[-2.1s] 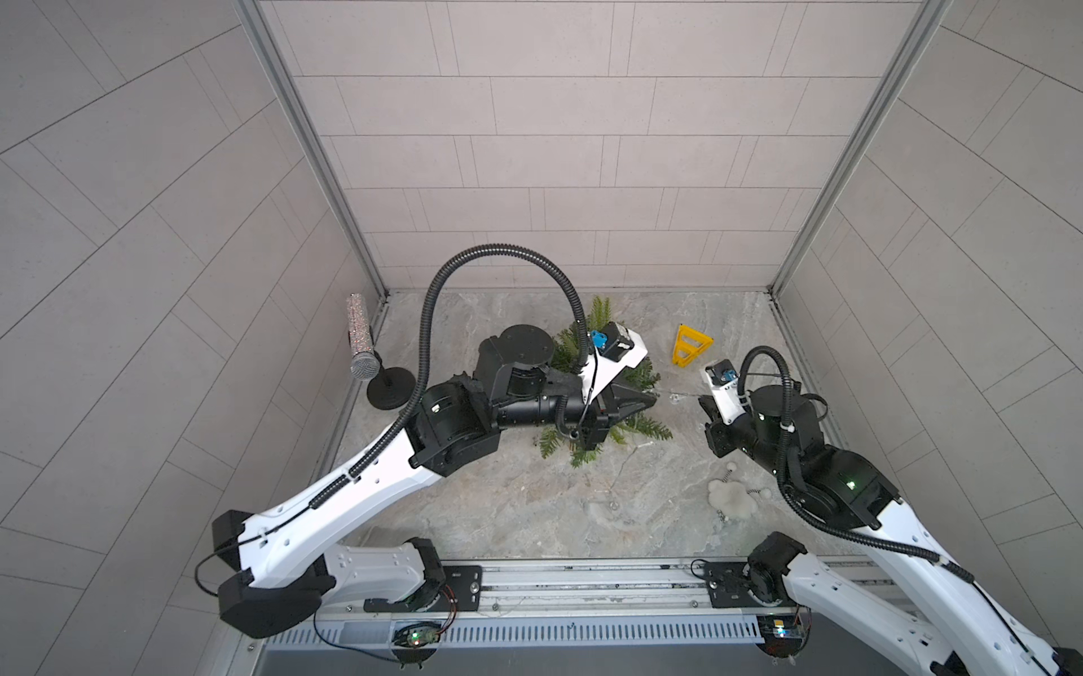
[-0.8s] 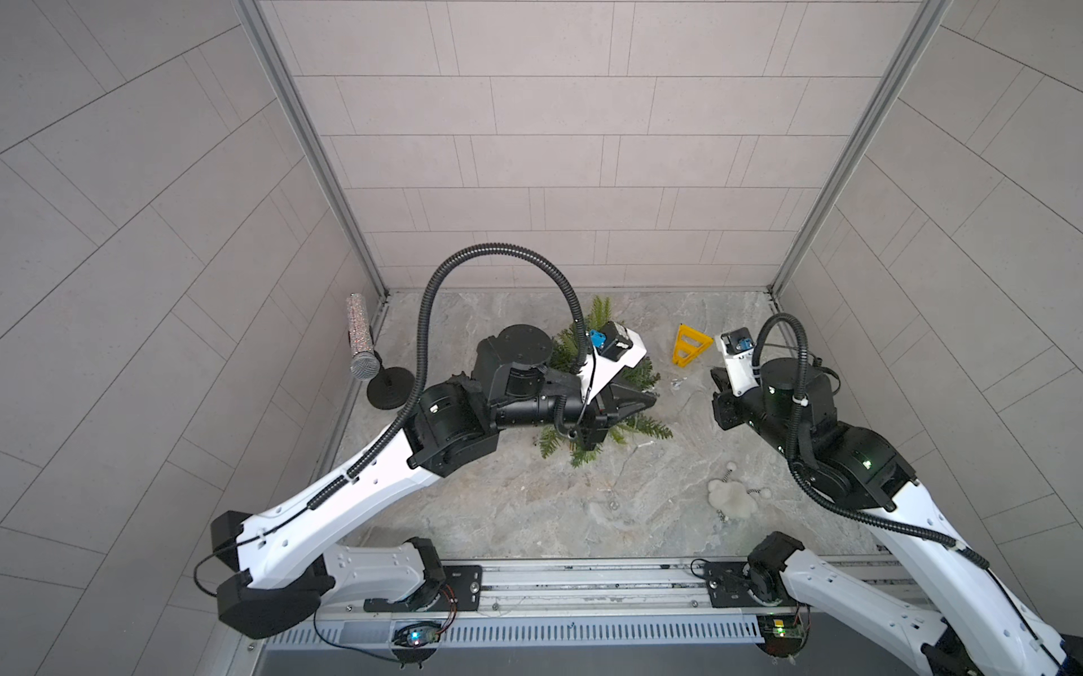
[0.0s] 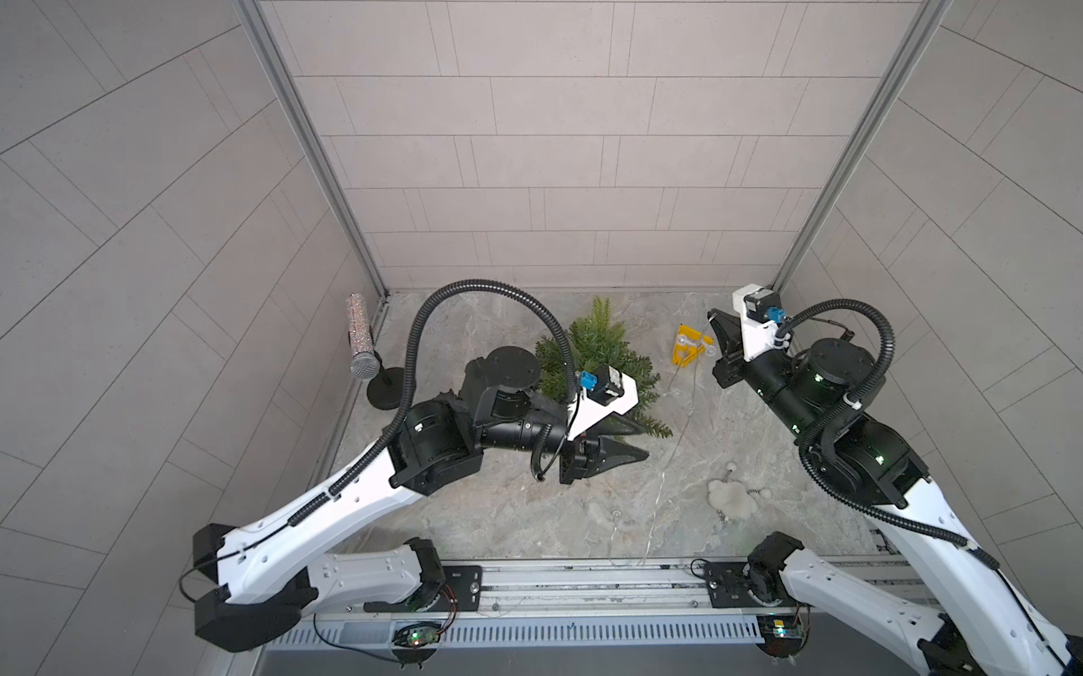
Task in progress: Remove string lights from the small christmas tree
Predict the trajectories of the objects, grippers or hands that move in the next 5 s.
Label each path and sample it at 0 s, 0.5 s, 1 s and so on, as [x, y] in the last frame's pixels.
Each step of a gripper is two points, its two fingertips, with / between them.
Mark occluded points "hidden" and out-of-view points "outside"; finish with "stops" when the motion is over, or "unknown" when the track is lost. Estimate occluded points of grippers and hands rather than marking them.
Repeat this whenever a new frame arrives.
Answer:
clear string lights: [684, 352] [690, 328] [695, 364] [699, 396] [699, 412] [696, 418] [699, 428] [689, 440] [656, 455] [633, 466] [633, 470]
left gripper: [645, 429]/[648, 455] [616, 399]/[626, 421] [611, 415]/[619, 423] [614, 428]/[618, 431] [629, 441]/[630, 444] [659, 439]/[659, 443] [675, 409]/[679, 421] [663, 398]/[663, 404] [648, 407]/[648, 412] [642, 416]/[642, 421] [648, 416]/[648, 421]
right gripper: [709, 311]/[707, 316] [723, 270]/[721, 275] [727, 315]/[726, 320] [723, 354]/[722, 359] [713, 372]/[711, 378] [708, 375]/[706, 380] [711, 379]/[709, 385] [705, 387]/[701, 401] [687, 392]/[678, 414] [670, 395]/[659, 418] [657, 398]/[651, 412]

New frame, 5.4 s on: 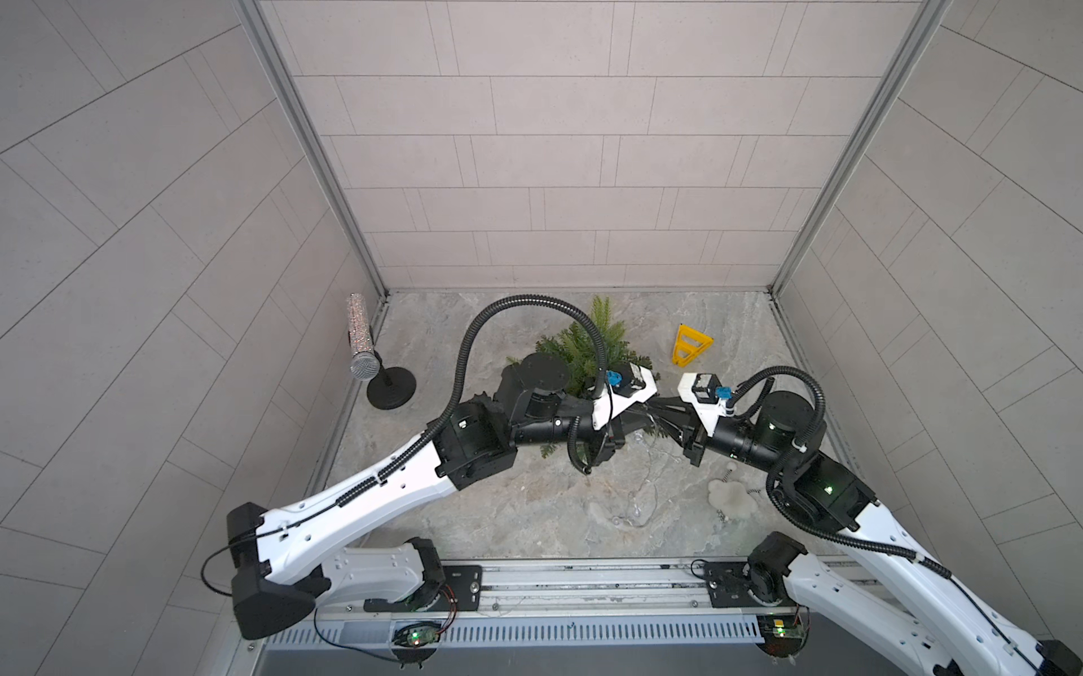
clear string lights: [633, 473] [644, 468] [646, 470] [651, 468] [652, 468] [643, 470] [612, 472] [586, 470] [599, 476] [611, 482] [612, 487]
left gripper: [653, 416]/[653, 421] [661, 421]/[661, 426] [667, 422]/[667, 428] [672, 420]/[672, 425] [678, 422]/[678, 427] [664, 429]/[664, 434] [622, 430]/[622, 435] [590, 430]/[590, 435] [602, 436]/[602, 441] [620, 449]/[620, 454] [624, 460]/[624, 465]
right gripper: [646, 401]/[645, 407] [659, 413]/[658, 422] [657, 416]/[650, 438] [665, 414]/[658, 436] [665, 429]/[661, 441] [657, 429]/[654, 438] [653, 426]/[650, 435] stops

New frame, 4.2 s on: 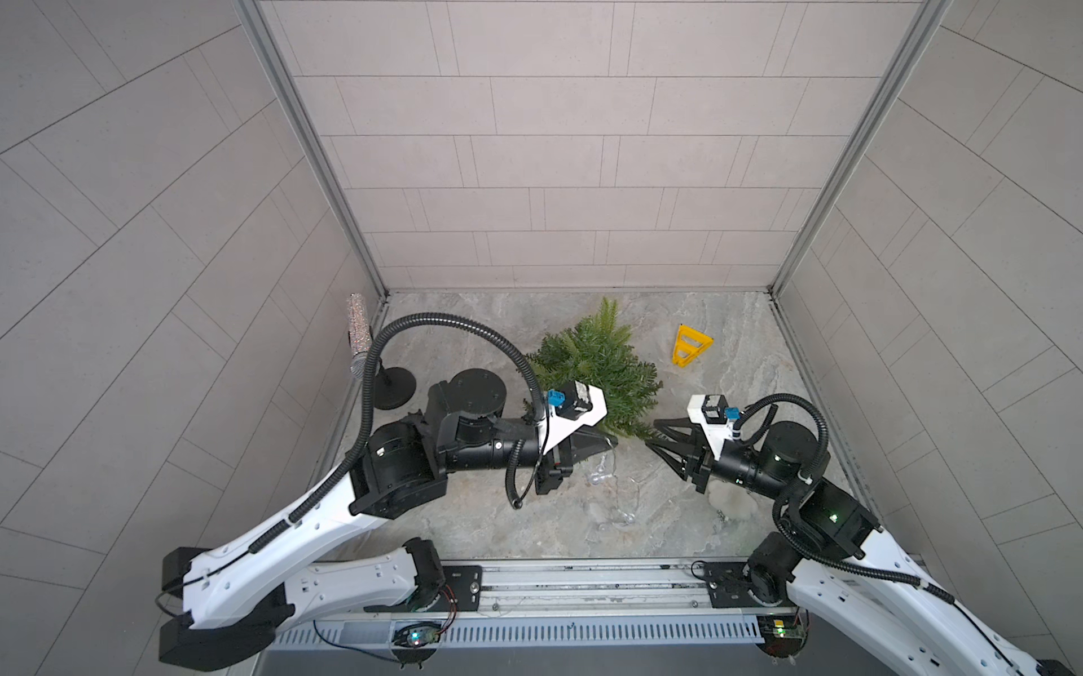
clear string lights: [611, 480] [611, 483] [614, 491] [572, 477] [555, 464] [529, 446] [499, 425] [505, 403] [503, 375] [457, 365] hidden
left gripper: [614, 439]/[614, 444] [624, 455]/[624, 460] [621, 463]/[621, 468] [574, 443]/[574, 448] [546, 427]/[546, 432] [508, 406]/[509, 410] [465, 389]/[468, 392] [470, 354]/[473, 357] [472, 319]/[476, 323] [423, 309]/[428, 311] [418, 318]/[423, 319]

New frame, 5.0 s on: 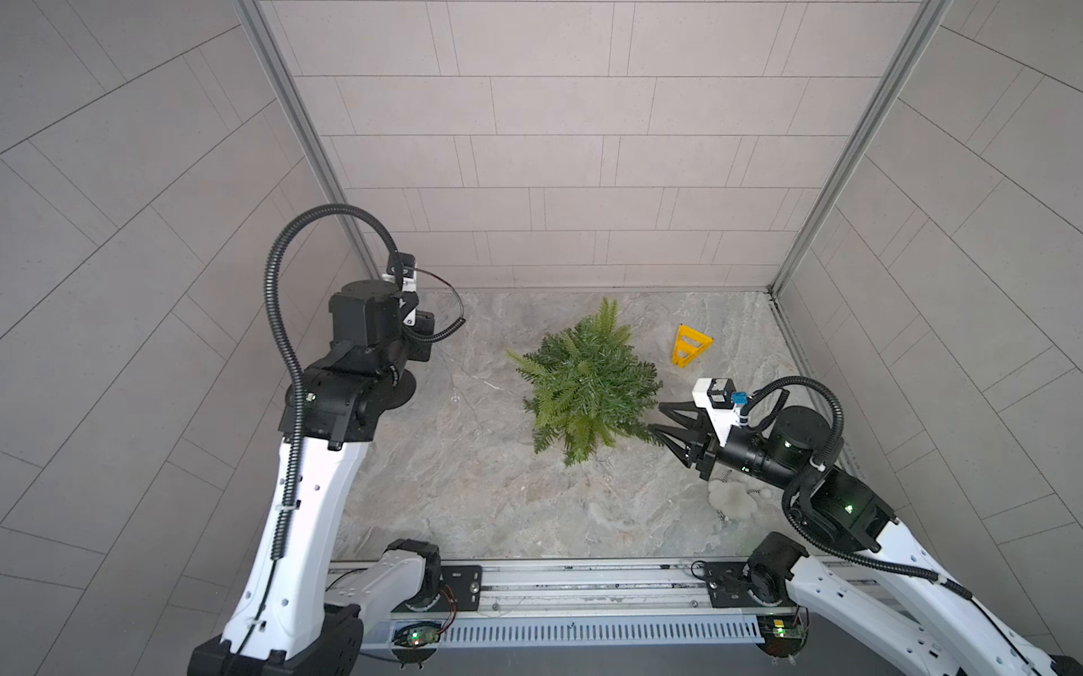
left gripper: [418, 318]/[423, 319] [417, 318]/[423, 319] [414, 331]/[423, 334] [419, 364]/[432, 368] [458, 390]/[471, 399] [503, 403]/[514, 417] [519, 404]/[527, 418] [527, 403]/[528, 410] [519, 390]/[520, 395] [507, 373]/[508, 379] [489, 347]/[492, 352]
right gripper: [657, 404]/[648, 426] [633, 384]/[625, 404] [625, 370]/[616, 390] [635, 370]/[626, 393] [639, 376]/[629, 401] [642, 380]/[631, 407] [645, 380]/[633, 406] stops

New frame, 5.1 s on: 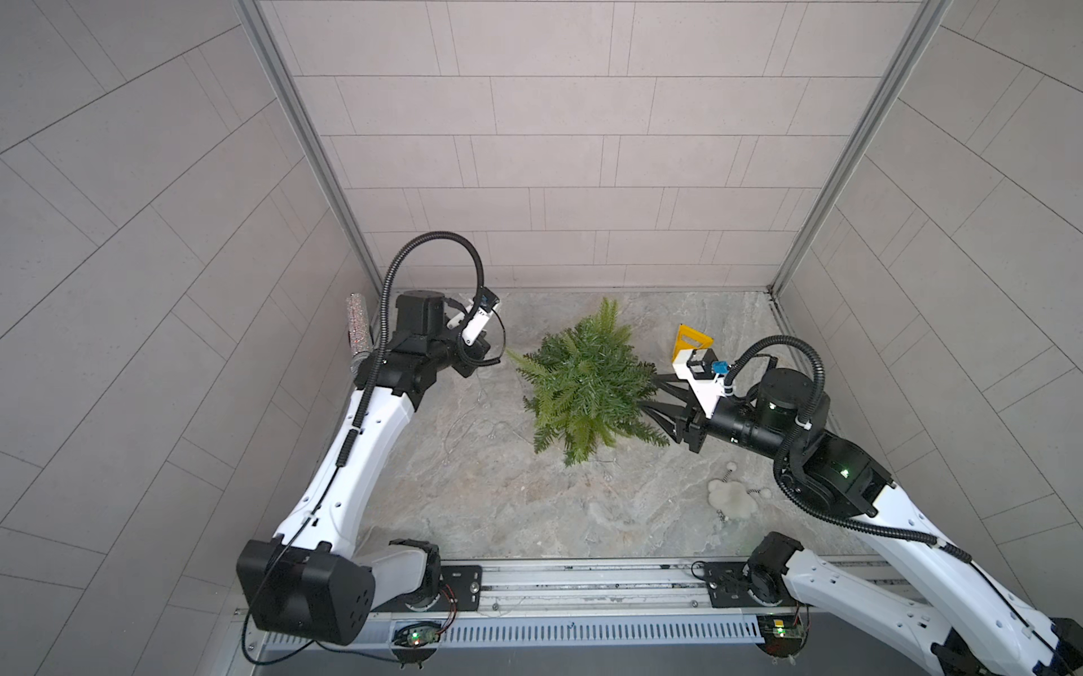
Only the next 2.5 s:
left gripper: [486, 341]/[489, 346] [472, 301]/[476, 306] [476, 315]/[480, 319] [478, 321]/[485, 324] [465, 340]/[475, 343] [455, 392]/[468, 394]
right gripper: [650, 377]/[638, 402] [652, 377]/[640, 402] [685, 362]/[681, 374] [728, 373]/[721, 377] [738, 399]/[727, 400] [719, 382]/[706, 382]

